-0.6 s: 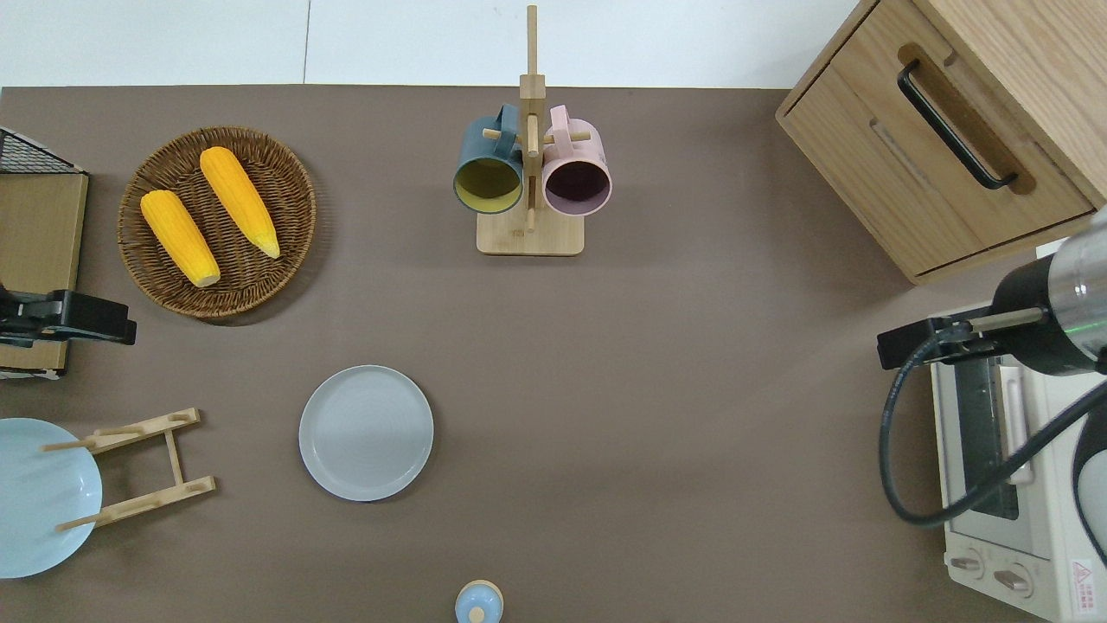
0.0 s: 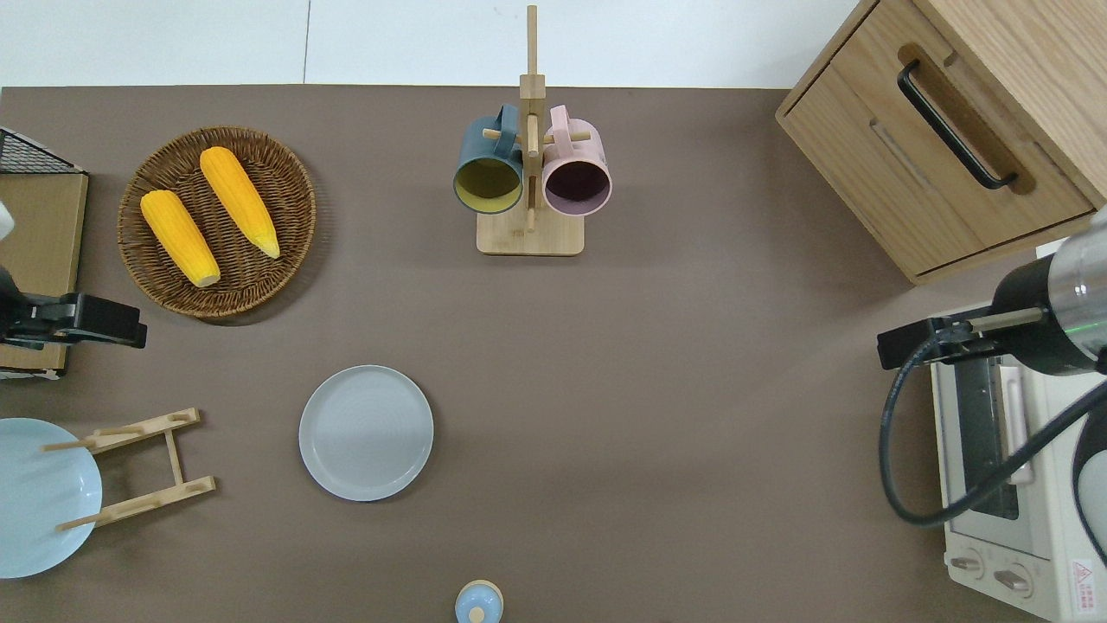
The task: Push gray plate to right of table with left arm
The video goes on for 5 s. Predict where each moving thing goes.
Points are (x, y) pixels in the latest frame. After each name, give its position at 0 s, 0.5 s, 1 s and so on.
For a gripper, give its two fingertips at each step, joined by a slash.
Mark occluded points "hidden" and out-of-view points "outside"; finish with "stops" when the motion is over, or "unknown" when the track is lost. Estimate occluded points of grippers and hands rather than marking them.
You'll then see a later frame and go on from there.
gray plate: (365, 433) (365, 433) (365, 433) (365, 433) (365, 433) (365, 433) (365, 433) (369, 432) (410, 425) (472, 422) (538, 421)
robot's left gripper: (143, 344)/(49, 346) (171, 357)/(84, 361) (220, 379)/(142, 383) (266, 396)/(198, 402) (316, 422)/(254, 425) (331, 437)/(271, 439) (327, 438)/(296, 439) (315, 436)/(310, 437) (353, 430)/(350, 430) (432, 427)/(429, 427) (521, 431)/(518, 432)

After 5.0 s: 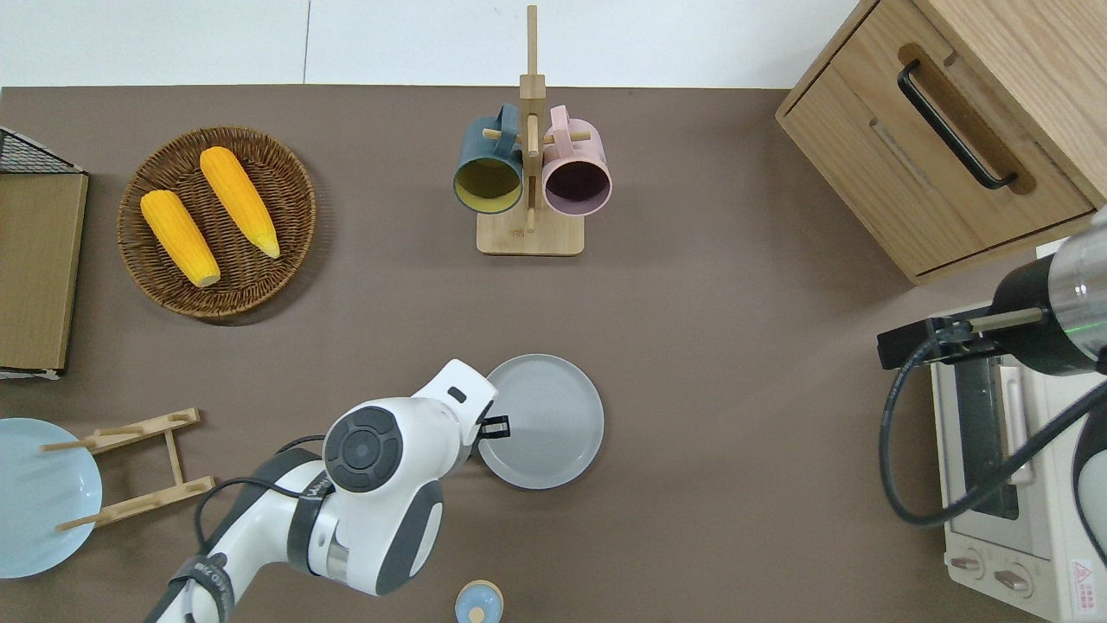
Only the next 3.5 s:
gray plate: (538, 421) (620, 420) (701, 419) (726, 421) stops
robot's left gripper: (521, 431)/(518, 432) (607, 438)/(604, 438) (659, 435)/(656, 436) (673, 439)/(663, 442) (691, 429)/(638, 445) (653, 414)/(593, 426) (572, 397)/(508, 400) (455, 383)/(386, 378)

